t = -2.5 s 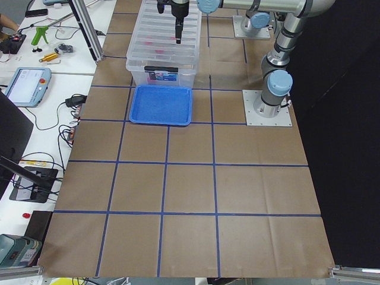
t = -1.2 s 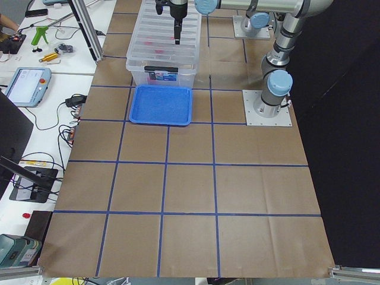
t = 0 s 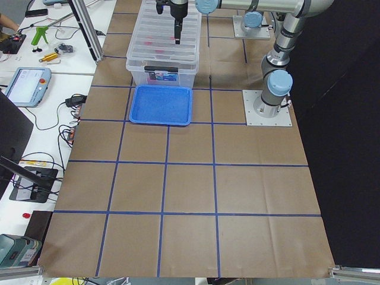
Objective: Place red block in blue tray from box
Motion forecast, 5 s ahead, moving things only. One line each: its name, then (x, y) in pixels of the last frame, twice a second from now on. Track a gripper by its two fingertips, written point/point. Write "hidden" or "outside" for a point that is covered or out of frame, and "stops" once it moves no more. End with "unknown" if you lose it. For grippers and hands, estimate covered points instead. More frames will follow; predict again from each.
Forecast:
clear plastic box lid: (167, 26) (167, 26) (167, 26) (167, 22) (168, 19) (169, 15) (169, 11) (170, 7) stops
robot's left gripper: (178, 44)/(179, 33) (178, 44)/(179, 33) (178, 44)/(179, 33) (178, 44)/(179, 33) (178, 44)/(180, 33) (178, 45)/(181, 34) (175, 49)/(184, 40) (171, 51)/(186, 45) (166, 51)/(182, 50) (162, 60)/(176, 60) (162, 70)/(176, 70)
robot's right gripper: outside outside (182, 1)/outside (182, 3)/outside (182, 0)/outside outside outside outside outside outside outside

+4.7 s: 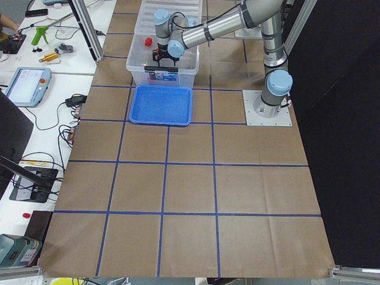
red block: hidden hidden hidden (166, 63) (165, 71) (163, 79) (162, 89) (160, 100) (159, 105) stops
robot's left gripper: (161, 65)/(175, 65) (163, 73)/(177, 73) (167, 76)/(174, 75) (164, 67)/(170, 67) (163, 55)/(169, 55) (160, 72)/(167, 71) (160, 93)/(167, 93) (159, 104)/(164, 104) (154, 105)/(165, 105) (156, 87)/(172, 85) (166, 63)/(183, 59)

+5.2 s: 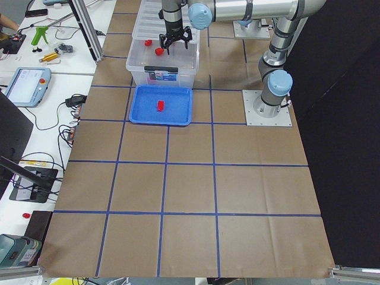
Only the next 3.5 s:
clear plastic box lid: (169, 8) (169, 13) (168, 17) (167, 21) (167, 25) stops
robot's left gripper: (169, 55)/(185, 50) (174, 48)/(185, 38) (178, 46)/(181, 34) (180, 45)/(179, 33) stops
robot's right gripper: outside outside outside outside (183, 1)/outside outside outside outside

